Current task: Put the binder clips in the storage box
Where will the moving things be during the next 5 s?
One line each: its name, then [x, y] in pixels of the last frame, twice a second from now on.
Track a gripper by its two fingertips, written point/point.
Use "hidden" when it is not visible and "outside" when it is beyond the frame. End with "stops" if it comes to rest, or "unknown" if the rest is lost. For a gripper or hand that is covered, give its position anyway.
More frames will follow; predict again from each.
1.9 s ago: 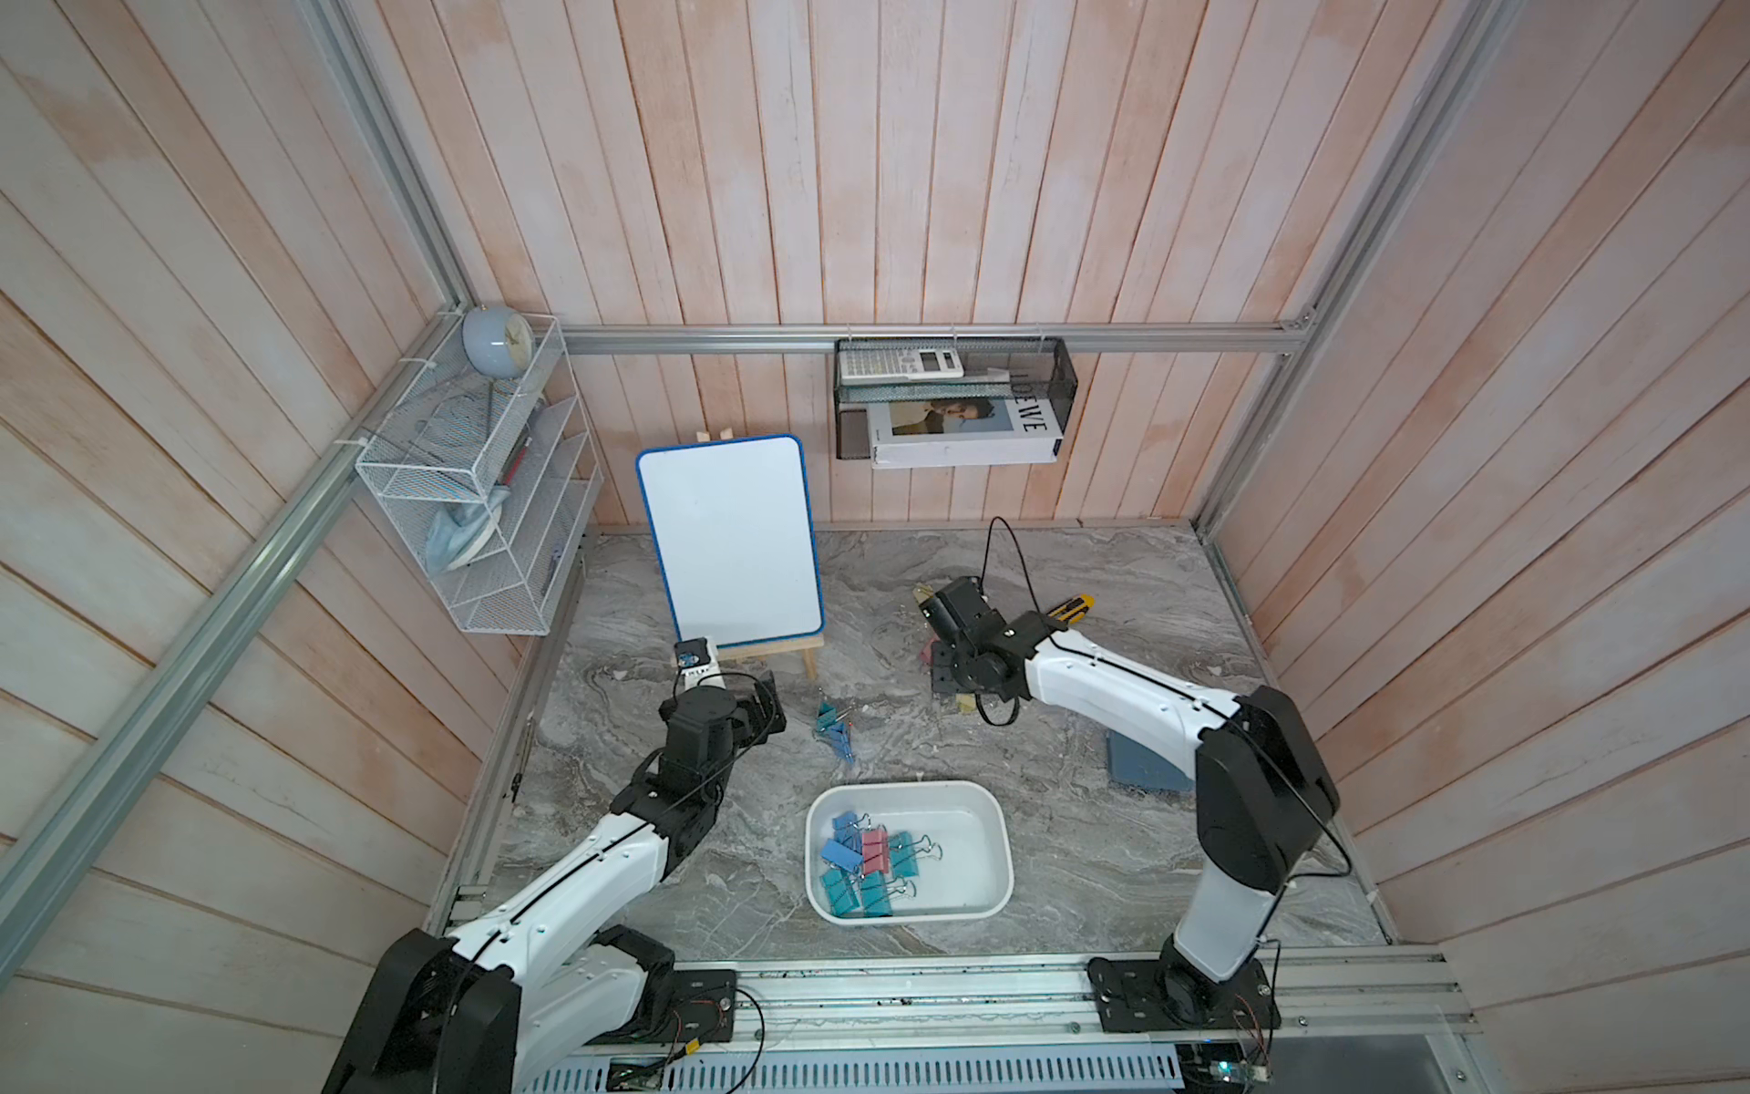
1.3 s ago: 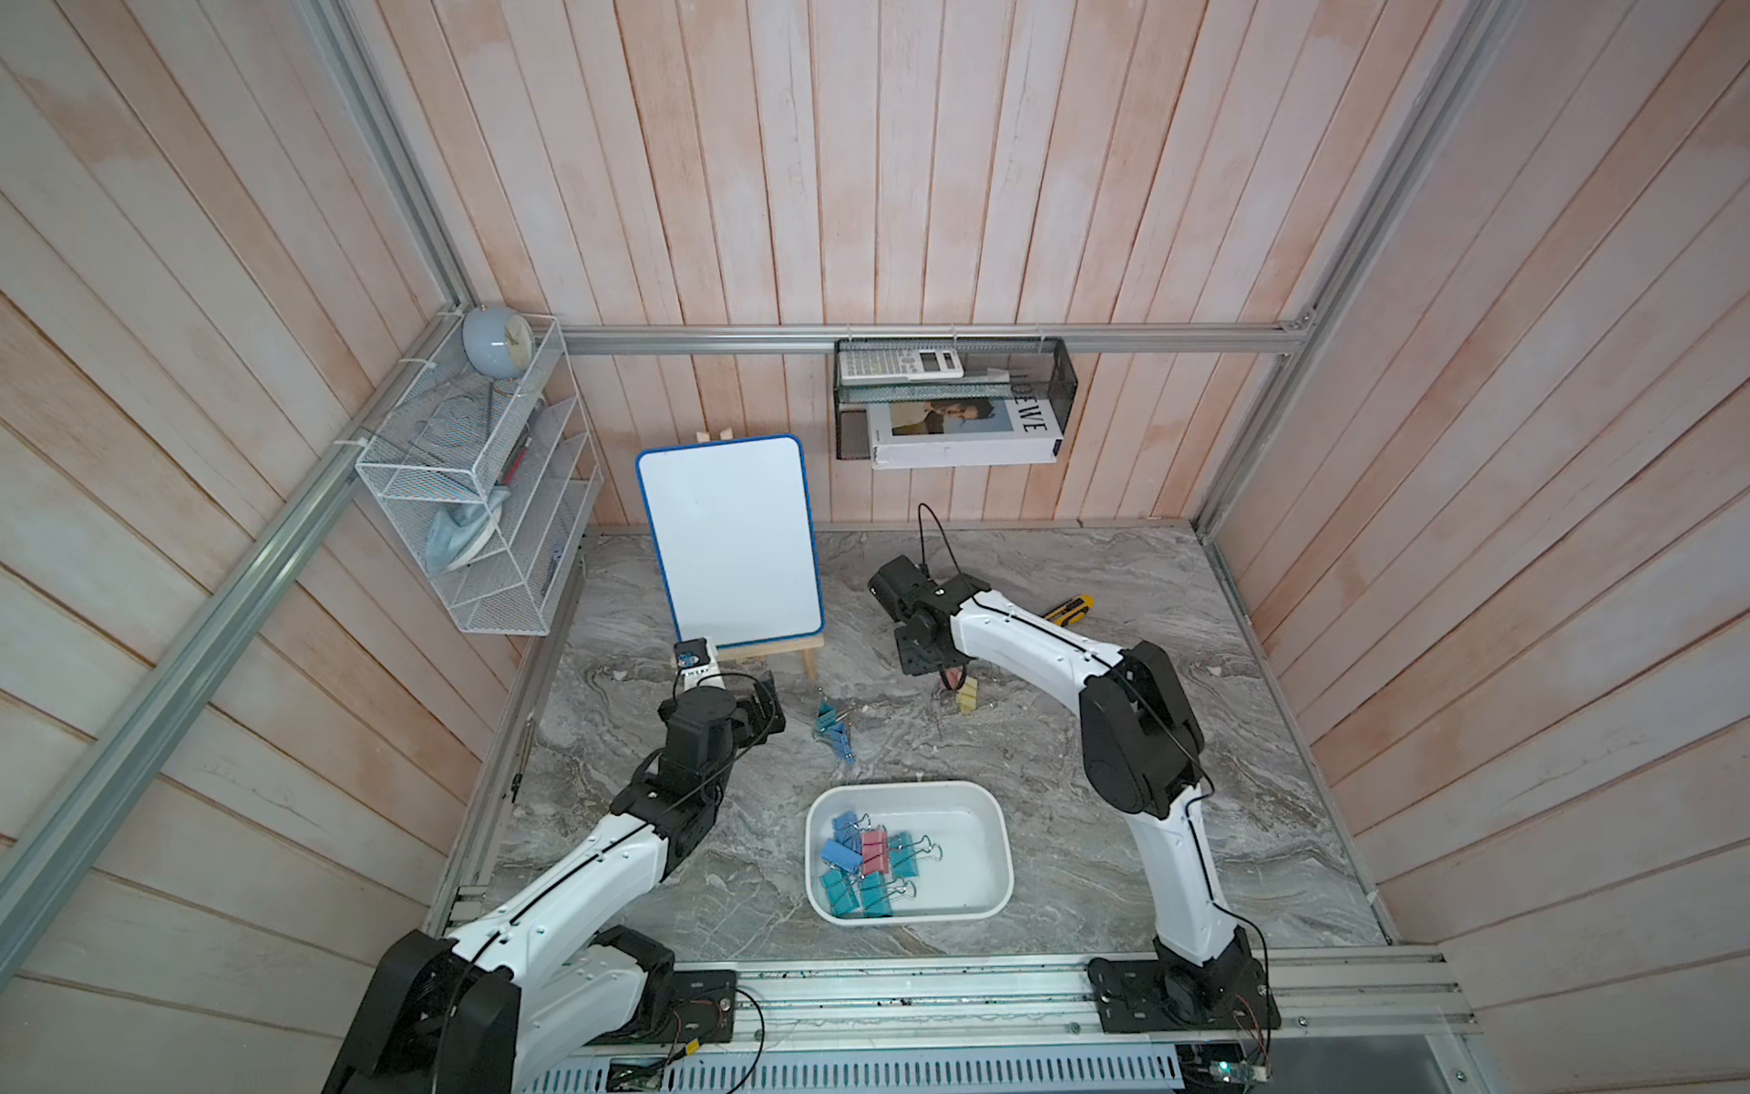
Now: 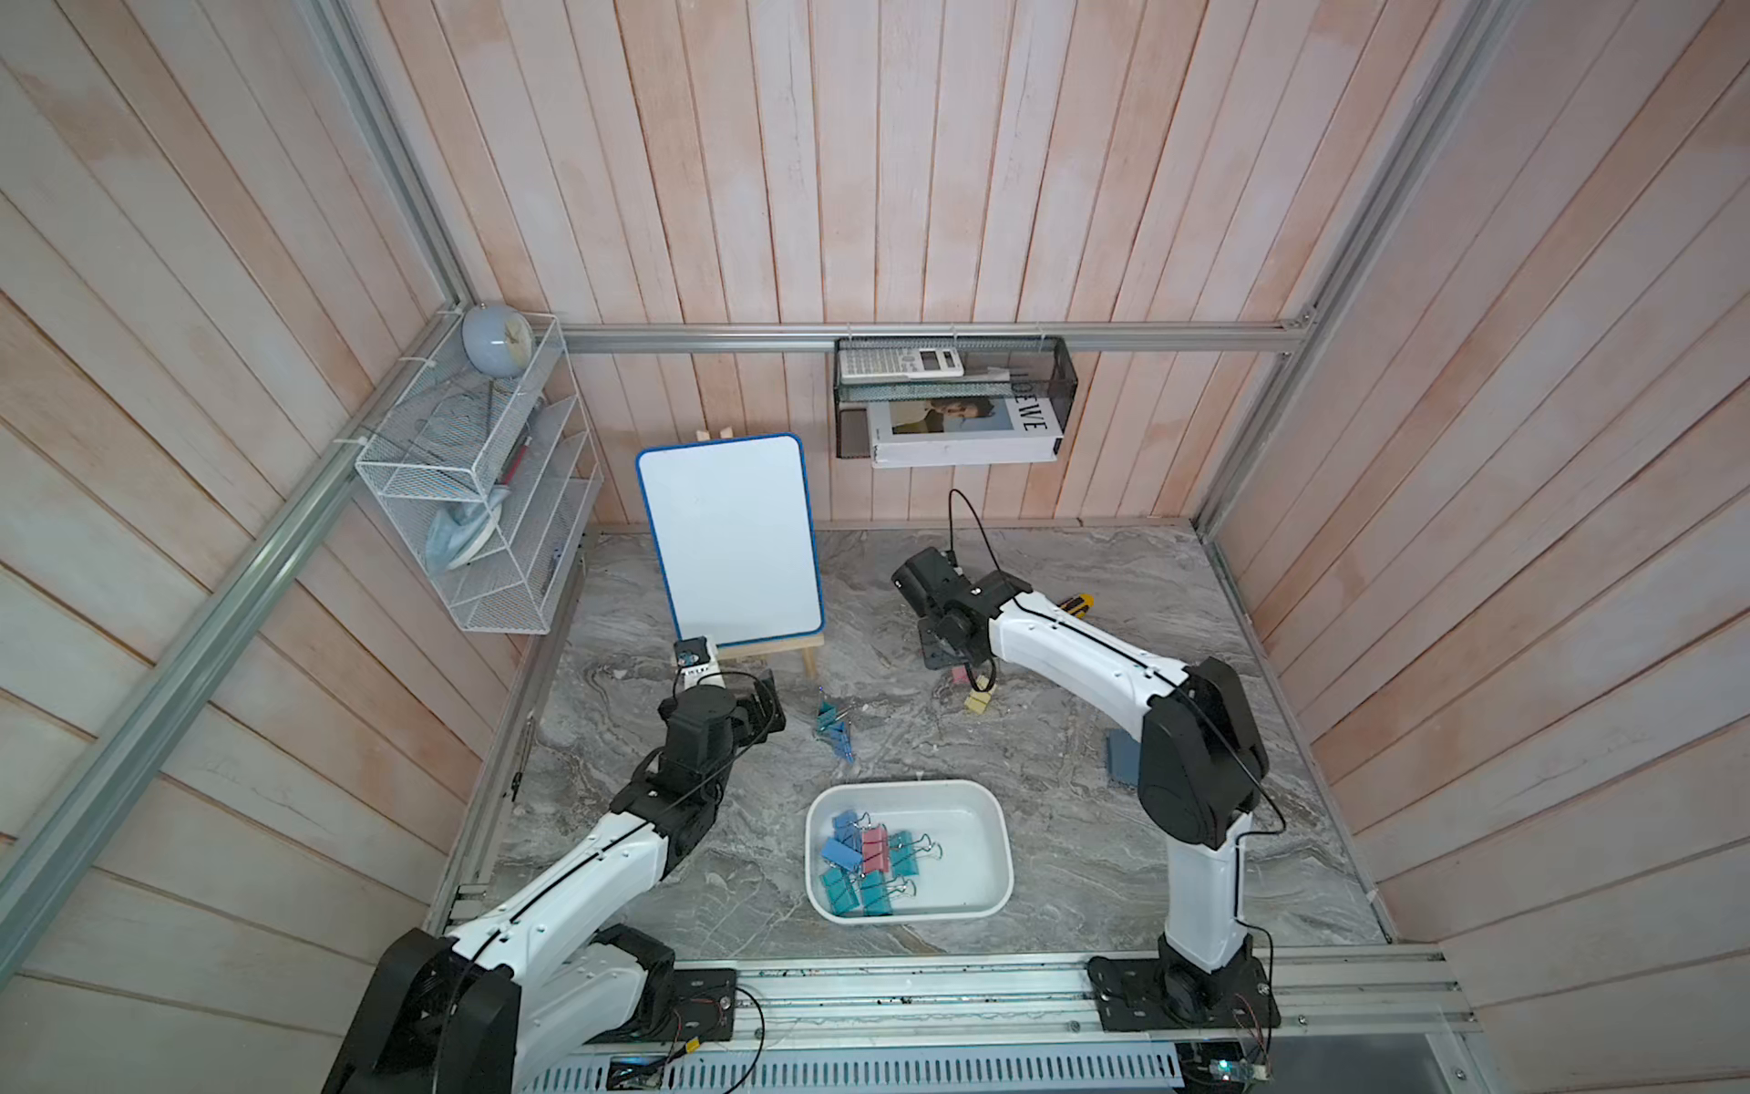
pink binder clip: [954, 678] hidden [961, 779] [931, 850] [928, 846] [930, 859] [913, 871] stops
robot's right gripper: [957, 644]/[961, 643] [987, 666]/[991, 667] [987, 776]/[990, 778] [959, 838]/[962, 839] [953, 832]/[956, 833] [974, 848]/[977, 850] [930, 858]/[938, 860] [938, 840]/[963, 844] [1032, 718]/[1063, 726] [1012, 700]/[1039, 717] [982, 638]/[1012, 669]

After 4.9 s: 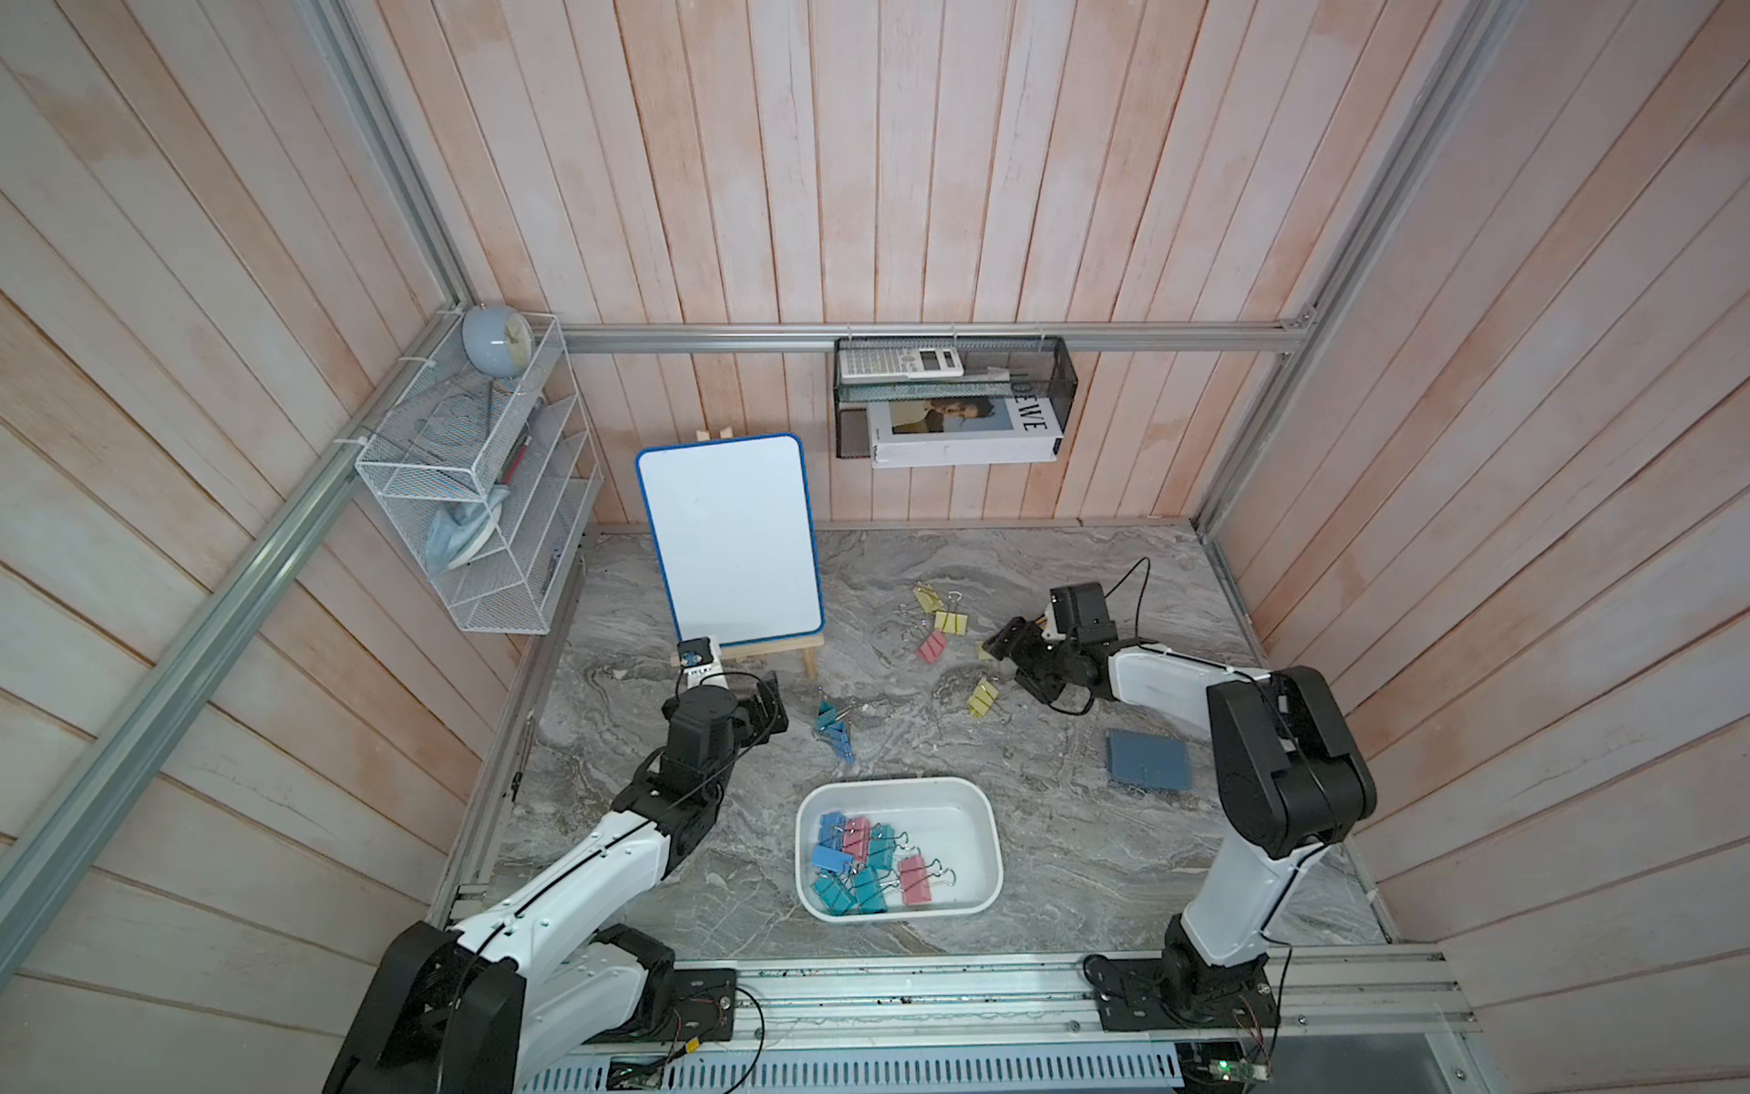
yellow binder clip: [993, 651] [990, 655] [984, 666] [977, 705] [952, 799] [925, 837] [902, 834] stops
robot's right gripper: [983, 646]/[1014, 676] [991, 639]/[1000, 650] [1000, 661]/[1002, 663] [998, 672]/[1000, 673] [960, 789]/[963, 789] [931, 815]/[935, 815] [914, 811]/[917, 811] [899, 813]/[917, 817] [938, 751]/[974, 760] [1002, 689]/[1035, 706] [959, 702]/[1005, 712]

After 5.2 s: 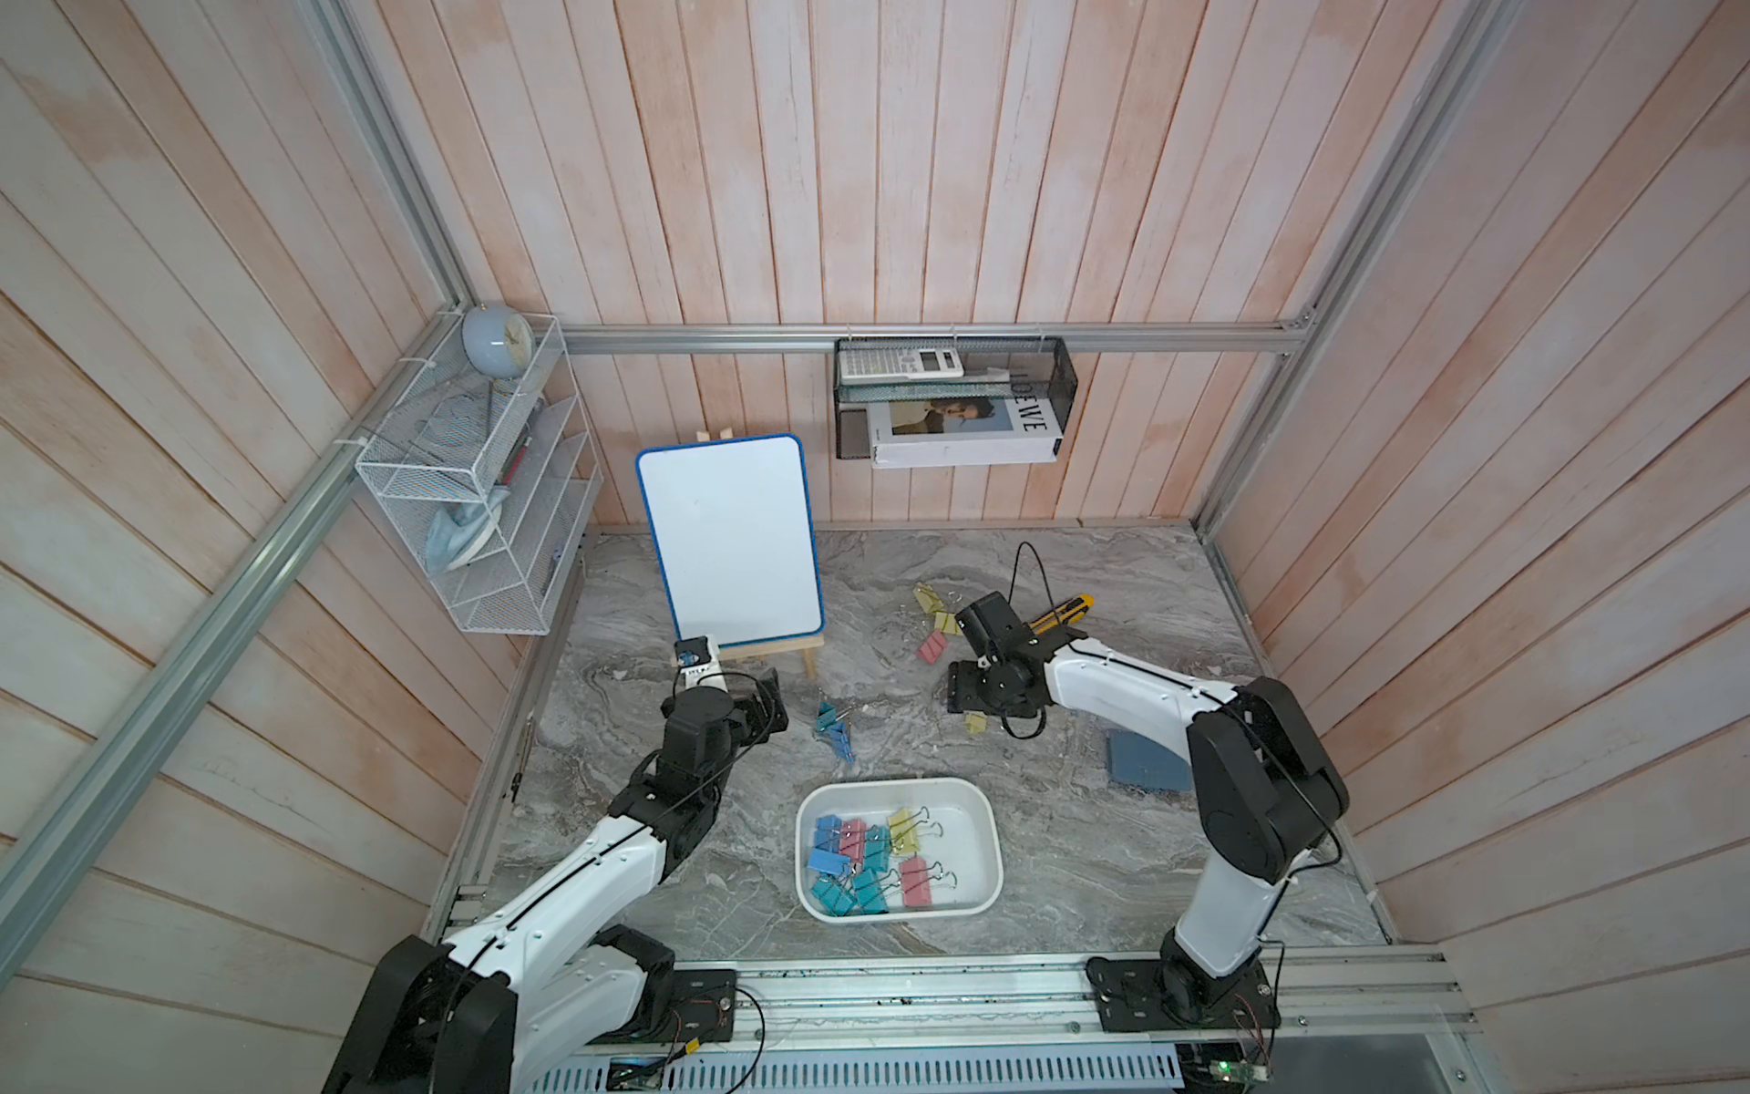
robot's right gripper: [953, 698]/[1001, 701] [962, 723]/[997, 720] [969, 711]/[990, 710] [974, 699]/[989, 699] [971, 707]/[990, 703] [975, 717]/[990, 713] [973, 723]/[993, 717] [983, 721]/[989, 719] [980, 712]/[987, 710] [954, 779]/[961, 775] [934, 823]/[941, 820]

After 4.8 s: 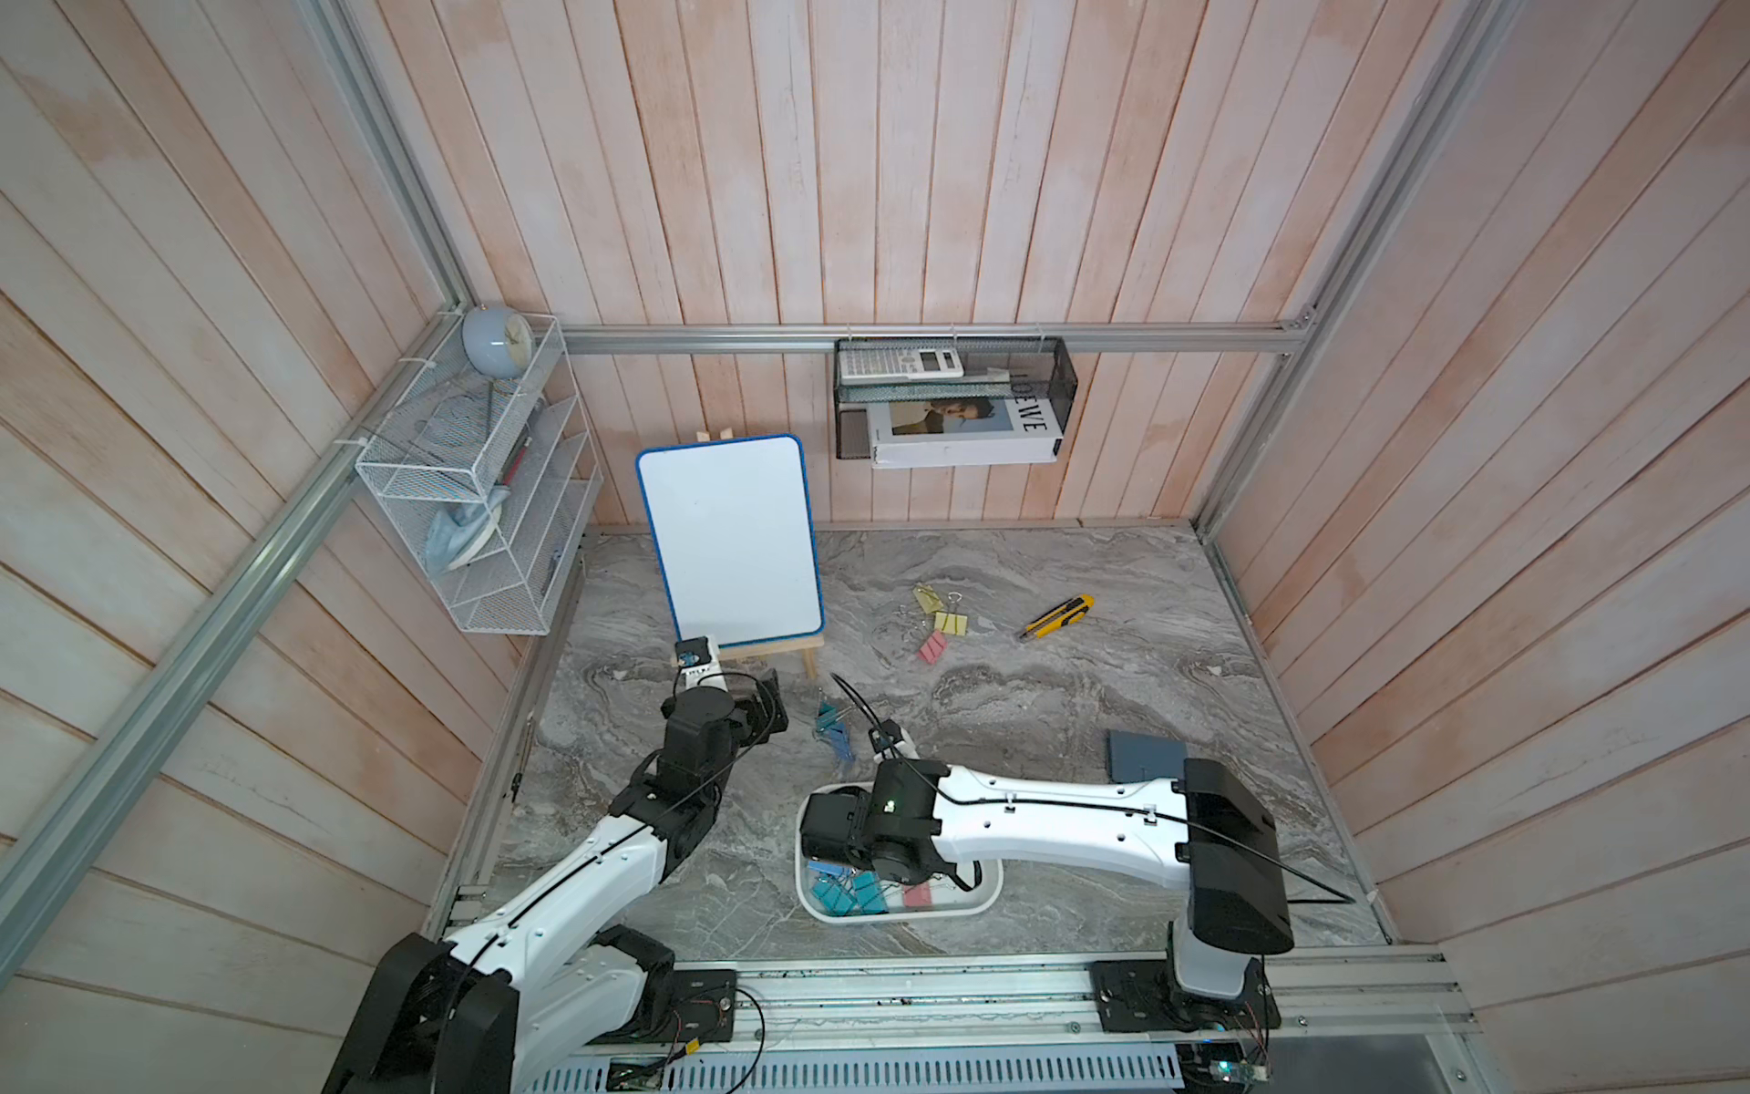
pink binder clip: [932, 648] [932, 648] [932, 648] [932, 648] [932, 648] [932, 648] [932, 645] hidden [997, 728] [969, 821] [952, 833]
robot's left gripper: [707, 686]/[774, 674] [707, 686]/[774, 674] [707, 686]/[774, 674] [707, 686]/[774, 674] [711, 685]/[778, 674] [765, 678]/[824, 683] stops
robot's right gripper: [941, 811]/[949, 807] [922, 837]/[932, 832] [905, 834]/[932, 825] [985, 705]/[1014, 713] [921, 621]/[947, 622] [903, 615]/[927, 613] [922, 623]/[926, 623] [943, 636]/[947, 635] [1024, 727]/[1028, 727] [984, 809]/[988, 809] [974, 821]/[978, 820]

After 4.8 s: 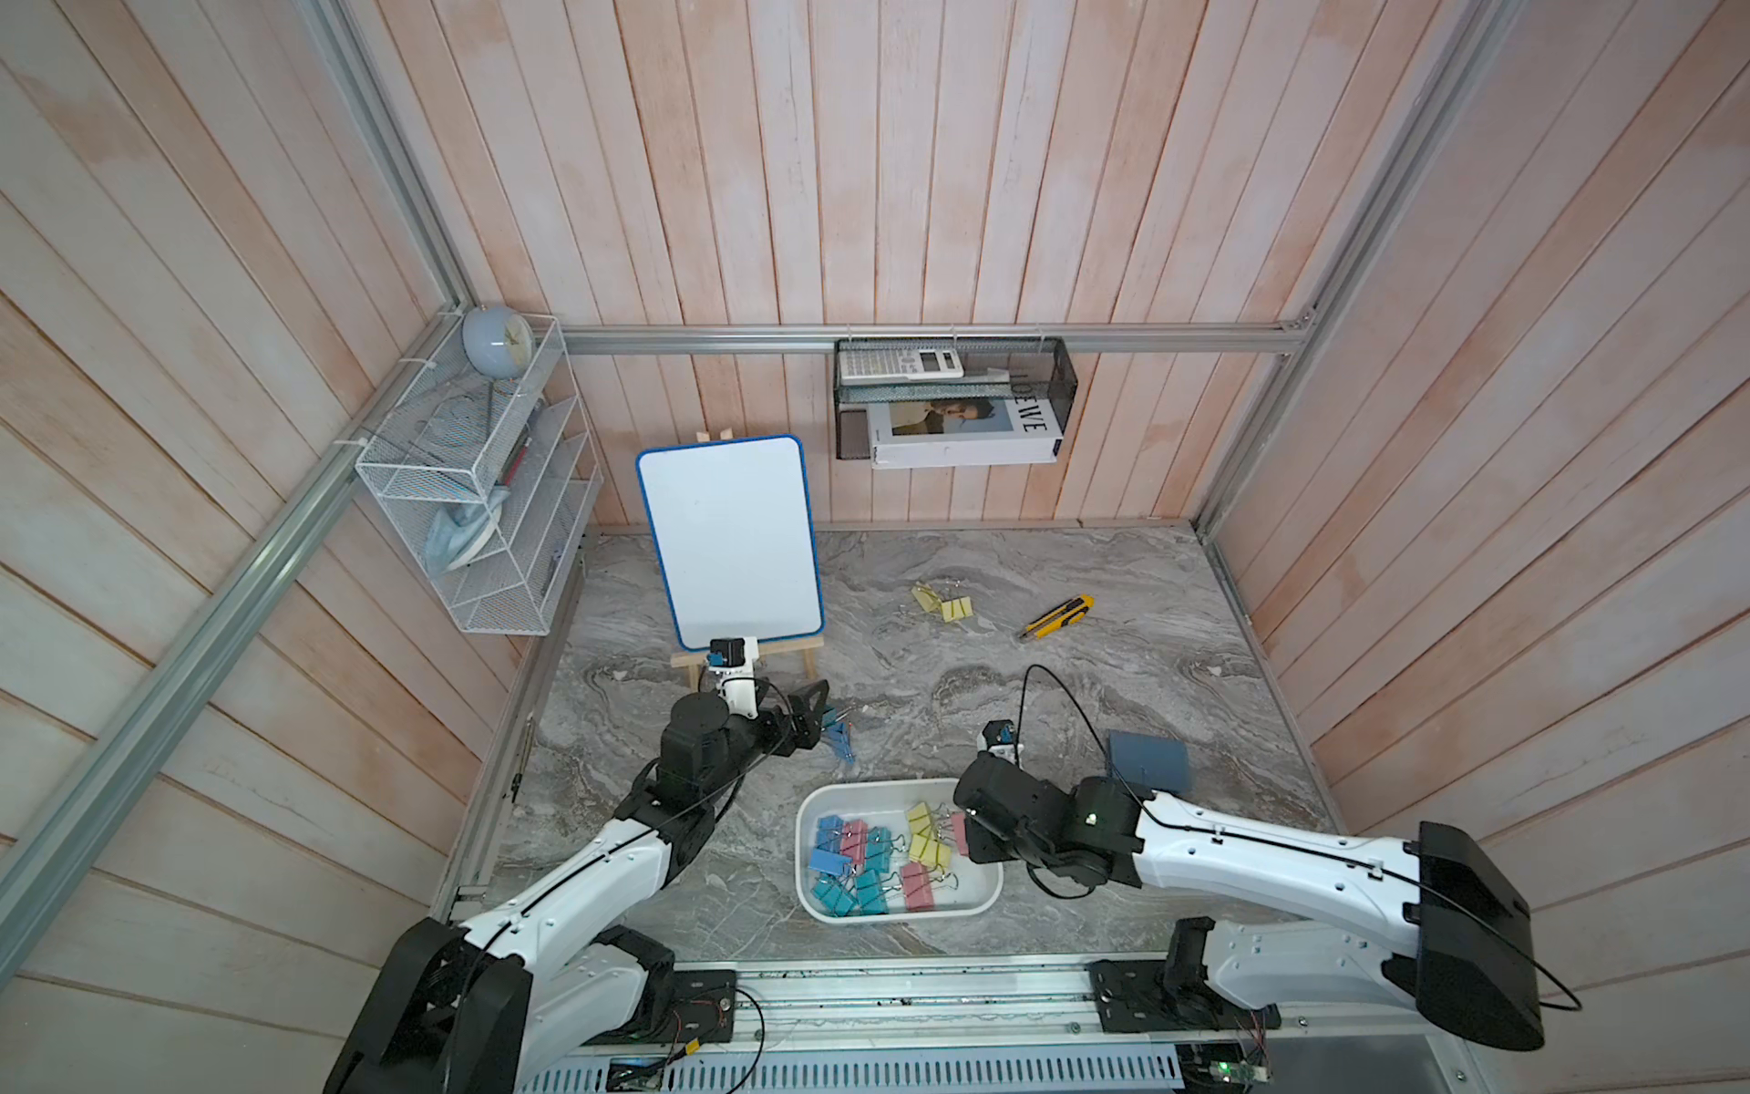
robot's right gripper: [978, 818]/[983, 818] [970, 824]/[974, 823] [974, 704]/[1004, 707] [975, 589]/[996, 595] [925, 561]/[945, 564] [937, 572]/[957, 573] [945, 578]/[955, 578] [954, 597]/[959, 597] [973, 593]/[977, 593] [987, 683]/[993, 683] [920, 790]/[925, 789]

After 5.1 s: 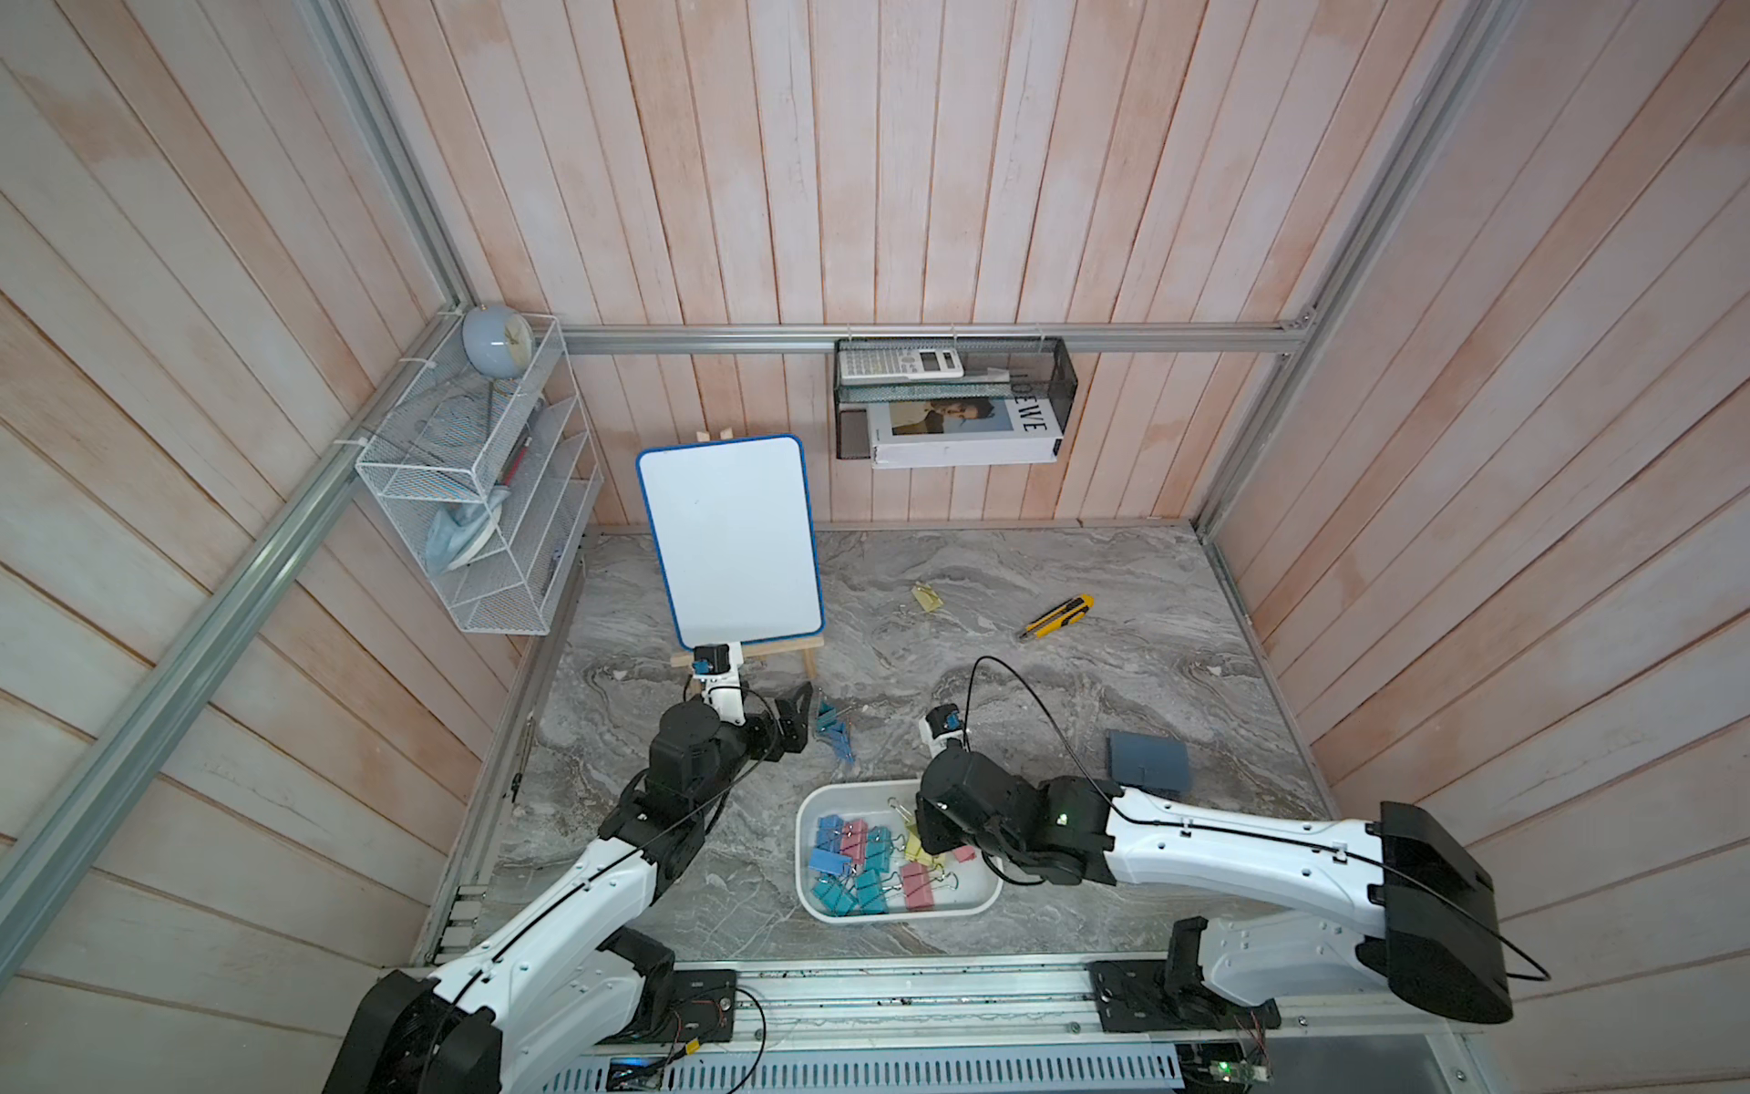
yellow binder clip: [927, 596] [927, 596] [927, 596] [927, 596] hidden hidden hidden [1025, 670] [972, 754] hidden [908, 829]
robot's right gripper: [918, 797]/[923, 796] [909, 820]/[931, 813] [915, 805]/[965, 792] [966, 650]/[1011, 661] [916, 591]/[956, 579] [904, 594]/[922, 580] [931, 602]/[933, 600] [1014, 618]/[1018, 618] [994, 761]/[997, 761] [912, 814]/[916, 813] [907, 824]/[946, 819]

